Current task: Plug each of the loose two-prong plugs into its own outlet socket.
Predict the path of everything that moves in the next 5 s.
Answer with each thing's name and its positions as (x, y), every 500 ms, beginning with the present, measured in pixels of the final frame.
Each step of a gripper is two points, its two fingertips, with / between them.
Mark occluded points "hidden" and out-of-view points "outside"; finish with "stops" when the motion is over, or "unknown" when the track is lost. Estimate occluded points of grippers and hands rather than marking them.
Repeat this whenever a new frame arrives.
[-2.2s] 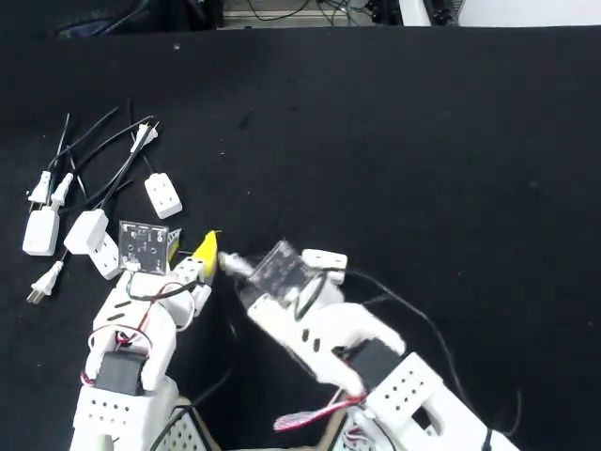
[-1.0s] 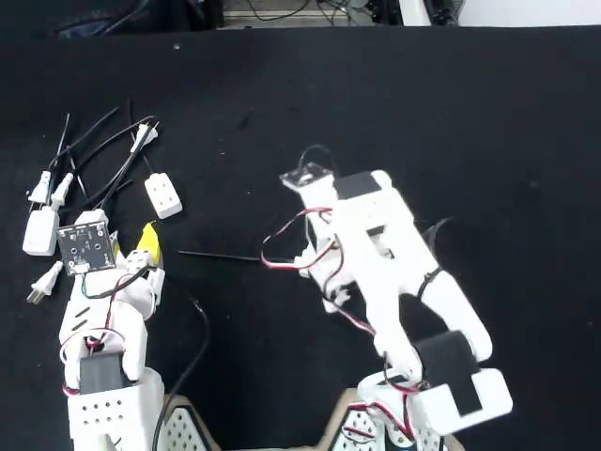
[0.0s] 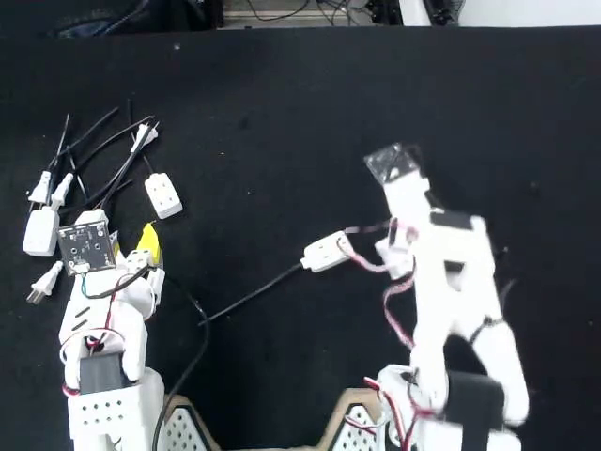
white two-prong plug with black cord: hidden hidden hidden hidden hidden hidden hidden hidden hidden (247, 257) (237, 267)
left gripper: (117, 232)/(150, 223) (117, 232)/(149, 223) (117, 232)/(150, 223) (117, 232)/(150, 223) (117, 232)/(150, 223) (117, 232)/(150, 223) (116, 232)/(149, 223) (115, 232)/(147, 223) (115, 232)/(147, 223) (127, 230)/(159, 222) (145, 228)/(177, 220)
right gripper: (393, 239)/(408, 231) (383, 252)/(398, 243) (389, 244)/(404, 236) (384, 244)/(399, 236) (374, 246)/(388, 237) (369, 246)/(383, 238) (368, 247)/(383, 238) (368, 242)/(382, 234) (329, 238)/(342, 226) (266, 255)/(279, 242) (233, 278)/(245, 264)

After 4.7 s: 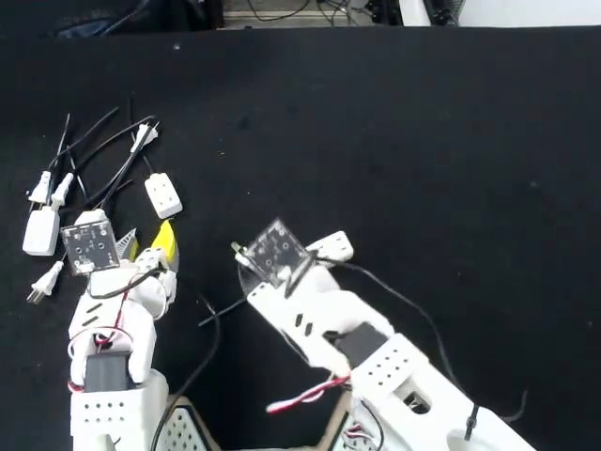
white two-prong plug with black cord: (247, 257) (231, 273) (218, 264) (228, 270) (228, 270) (226, 271) (224, 273) (230, 280) (236, 281) (237, 279) (243, 270)
left gripper: (135, 228)/(167, 221) (152, 228)/(184, 220) (162, 228)/(194, 223) (186, 234)/(219, 235) (183, 235)/(216, 236) (186, 235)/(219, 238) (189, 236)/(221, 239) (189, 232)/(221, 237) (189, 230)/(221, 236) (189, 231)/(222, 237) (191, 235)/(222, 241)
right gripper: (241, 268)/(254, 255) (227, 285)/(239, 270) (215, 272)/(227, 259) (224, 278)/(236, 265) (224, 278)/(236, 265) (222, 280)/(234, 267) (220, 282)/(232, 268) (227, 291)/(239, 276) (231, 293)/(243, 278) (231, 292)/(243, 276) (236, 282)/(249, 267)

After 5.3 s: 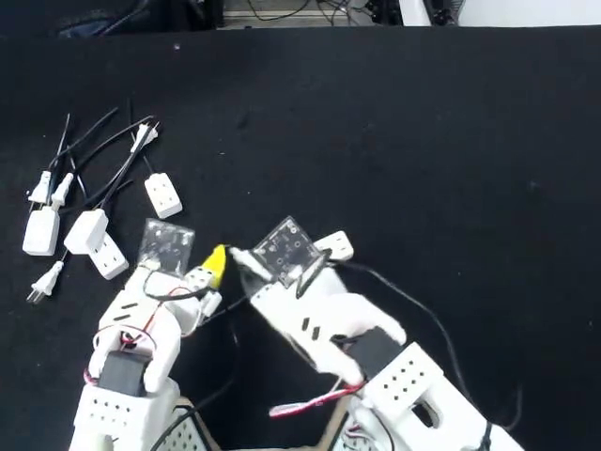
white two-prong plug with black cord: (249, 261) (317, 235) hidden hidden (349, 233) (349, 233) (349, 234) (347, 238) (345, 244) (340, 247) hidden
left gripper: (193, 239)/(223, 245) (158, 235)/(192, 235) (146, 231)/(180, 228) (146, 231)/(180, 228) (146, 231)/(179, 227) (146, 231)/(179, 227) (146, 231)/(179, 227) (146, 230)/(179, 226) (146, 230)/(179, 226) (146, 230)/(179, 226) (128, 231)/(161, 226)
right gripper: (241, 272)/(254, 257) (311, 242)/(325, 231) (353, 207)/(368, 199) (345, 219)/(361, 212) (336, 232)/(354, 225) (336, 232)/(354, 225) (336, 234)/(354, 227) (336, 239)/(354, 232) (337, 248)/(355, 240) (315, 219)/(338, 204) (298, 244)/(306, 213)

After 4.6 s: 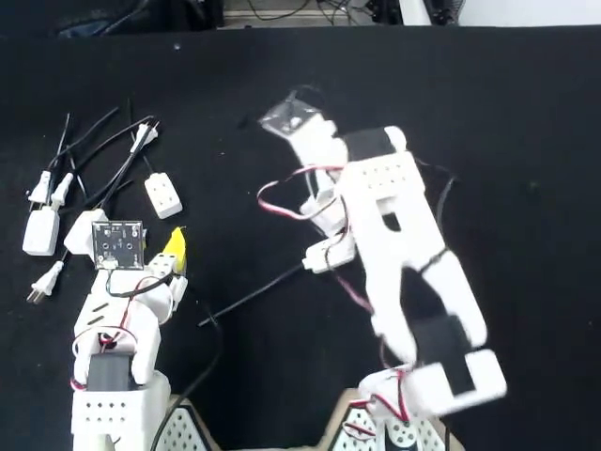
white outlet socket with black cord: (330, 254) (330, 254) hidden hidden hidden hidden hidden hidden (512, 186) (532, 189) (538, 197)
white two-prong plug with black cord: (339, 247) hidden hidden hidden hidden hidden hidden hidden hidden hidden (550, 202)
left gripper: (146, 230)/(179, 226) (124, 231)/(157, 225) stops
right gripper: (309, 211)/(333, 195) (295, 252)/(300, 218) (300, 259)/(303, 226) (305, 267)/(306, 233) (310, 272)/(309, 240) (313, 271)/(309, 244) (332, 263)/(327, 241) (410, 223)/(419, 209) (489, 184)/(510, 176) (520, 181)/(545, 177) (519, 187)/(552, 184)

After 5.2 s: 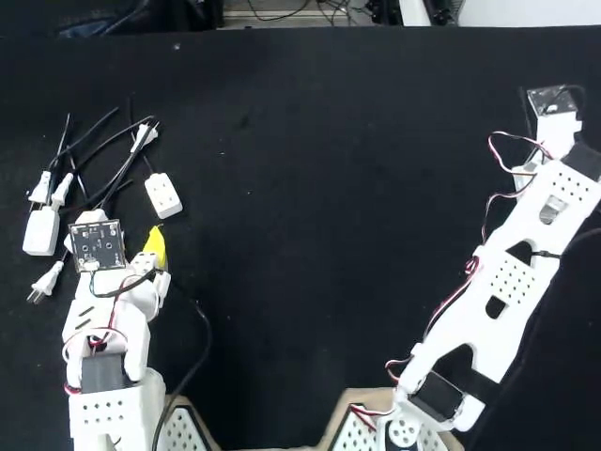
white outlet socket with black cord: (163, 195) (163, 195) (163, 195) (163, 195) (163, 195) (163, 195) (163, 195) (163, 196) (162, 200) (163, 215) (183, 235)
left gripper: (123, 231)/(156, 225) (123, 231)/(156, 225) (123, 231)/(156, 225) (123, 231)/(156, 225) (99, 228)/(132, 224) (75, 219)/(107, 217) (109, 195)/(145, 191) (139, 175)/(172, 170) (145, 171)/(163, 168) (149, 177)/(160, 176) (186, 195)/(197, 197)
right gripper: (516, 187)/(555, 185) (503, 129)/(540, 131) (467, 89)/(502, 94) (367, 156)/(398, 152) (314, 219)/(343, 210) (315, 233)/(343, 225) (315, 235)/(343, 226) (315, 236)/(343, 227) (318, 235)/(346, 227) (334, 231)/(362, 225) (334, 231)/(362, 225)

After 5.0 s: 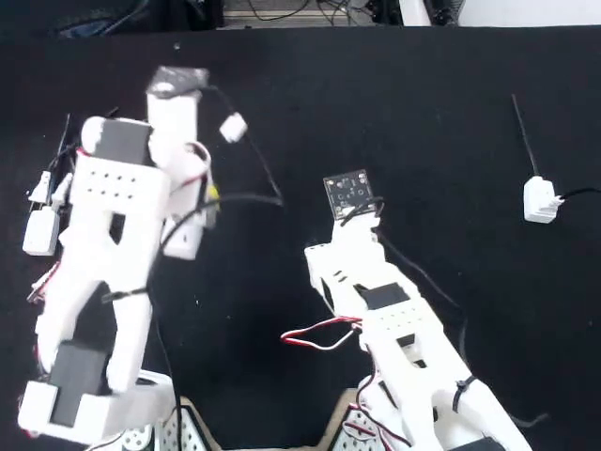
white outlet socket with black cord: (183, 235) (202, 287) (220, 296) (238, 305) (276, 311) (278, 312) (278, 311) (277, 308) (275, 306) (276, 304) (288, 282)
left gripper: (186, 195)/(197, 197) (212, 247)/(224, 251) (217, 256)/(229, 261) (222, 265)/(233, 271) (250, 272)/(266, 276) (244, 254)/(268, 253) (232, 252)/(264, 248) (197, 255)/(232, 243) (151, 251)/(186, 244) (230, 277)/(249, 301) (269, 266)/(282, 293)
right gripper: (334, 231)/(362, 225) (367, 228)/(397, 226) (378, 226)/(408, 225) (389, 223)/(419, 224) (398, 223)/(428, 225) (411, 223)/(441, 227) (413, 224)/(443, 227) (413, 224)/(443, 227) (413, 224)/(443, 227) (427, 217)/(457, 223) (431, 215)/(460, 222)

